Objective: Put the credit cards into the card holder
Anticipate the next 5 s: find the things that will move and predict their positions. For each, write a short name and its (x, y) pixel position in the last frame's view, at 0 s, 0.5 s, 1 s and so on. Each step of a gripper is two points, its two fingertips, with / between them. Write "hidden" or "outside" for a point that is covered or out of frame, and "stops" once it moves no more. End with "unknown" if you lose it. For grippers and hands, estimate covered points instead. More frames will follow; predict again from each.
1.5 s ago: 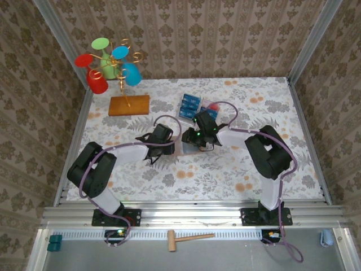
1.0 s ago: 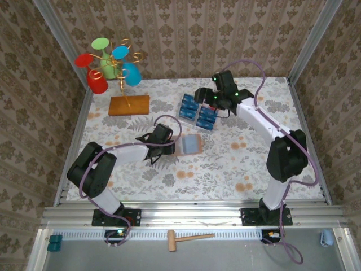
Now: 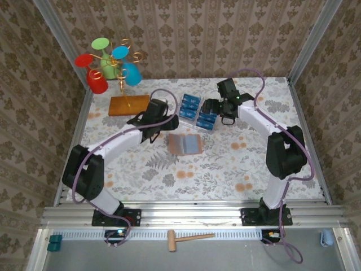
clear stand with cards: (199, 112) (199, 112) (199, 112) (210, 116) (225, 122) (230, 124) stops
blue credit card: (205, 125) (205, 125) (205, 125) (214, 129) (226, 135) (230, 137) stops
robot's left gripper: (161, 121)/(175, 121) (169, 107)/(185, 107) (176, 101)/(191, 100) (192, 100)/(207, 99) (217, 104)/(231, 104) (185, 95)/(201, 92) (162, 129)/(179, 126) (161, 132)/(178, 129) stops
robot's right gripper: (207, 109)/(224, 113) (215, 115)/(231, 121) (220, 115)/(236, 122) (224, 118)/(240, 125) (231, 117)/(248, 126) (229, 119)/(240, 122) (226, 130)/(233, 130) (229, 133)/(235, 132) (230, 134)/(234, 133) (230, 134)/(232, 134) (228, 136)/(231, 135)

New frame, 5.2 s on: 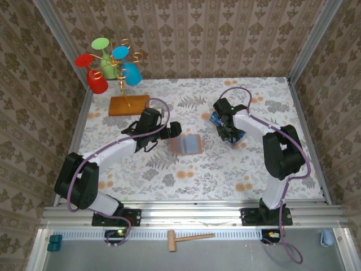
blue credit card: (228, 138) hidden hidden (209, 126) (194, 135) (189, 136) stops
robot's left gripper: (161, 132)/(178, 129) (161, 132)/(178, 129) (159, 132)/(177, 129) (157, 137)/(174, 139) (155, 141)/(170, 144) (154, 142)/(167, 146) (154, 144)/(167, 147) (154, 145)/(166, 148) (154, 144)/(166, 148) (151, 140)/(165, 144) (158, 141)/(172, 145)
robot's right gripper: (228, 137)/(230, 136) (229, 135)/(229, 135) (228, 124)/(228, 124) (210, 126)/(210, 126) (197, 135)/(197, 135) (191, 135)/(191, 135) (191, 138)/(191, 138) (190, 139)/(190, 139) (192, 140)/(192, 140) (191, 140)/(191, 140) (192, 136)/(192, 136)

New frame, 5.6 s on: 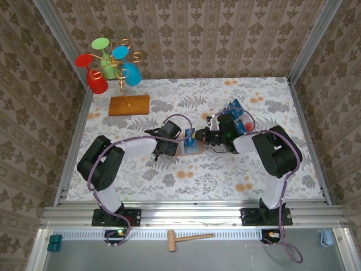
blue credit card: (190, 137) (188, 138) (188, 139) (188, 141) (187, 142) (187, 143) stops
robot's right gripper: (193, 136)/(193, 136) (191, 137)/(191, 137) (191, 138)/(191, 138) (191, 140)/(191, 140) (190, 142)/(190, 142) (190, 142)/(190, 142) stops

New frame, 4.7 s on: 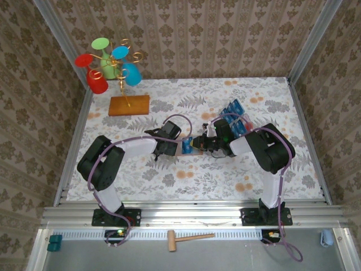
blue credit card: (187, 145) (186, 145) (184, 145) (185, 145) (185, 145) (185, 145) (184, 145) (183, 146) stops

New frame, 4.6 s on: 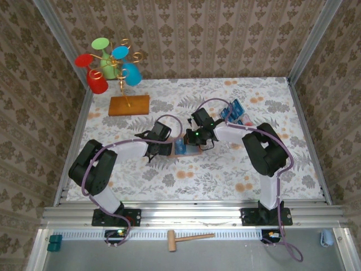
robot's right gripper: (185, 143)/(185, 143) (187, 143)/(187, 143) (186, 146)/(186, 146) (183, 145)/(183, 145) (181, 146)/(181, 146) (183, 145)/(183, 145) (185, 146)/(185, 146) (183, 145)/(183, 145) (180, 144)/(180, 144) (178, 145)/(178, 145) (180, 142)/(181, 142)

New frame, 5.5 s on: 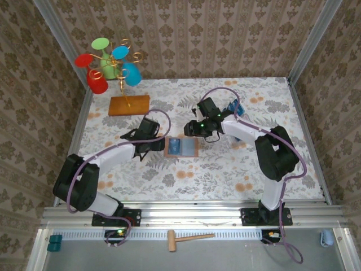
robot's left gripper: (148, 141)/(161, 142) (154, 146)/(167, 148) (154, 148)/(167, 150) (155, 148)/(167, 150) (155, 148)/(168, 150) (155, 148)/(167, 150) (155, 144)/(168, 147) (167, 147)/(179, 151) (169, 150)/(181, 155) (166, 149)/(179, 153) (167, 148)/(179, 152)
robot's right gripper: (186, 133)/(194, 134) (186, 142)/(194, 142) (184, 141)/(192, 140) (185, 142)/(193, 141) (183, 144)/(190, 144) (180, 145)/(187, 144) (179, 144)/(186, 144) (179, 144)/(186, 144) (179, 144)/(186, 144) (178, 144)/(186, 144) (178, 140)/(188, 141)

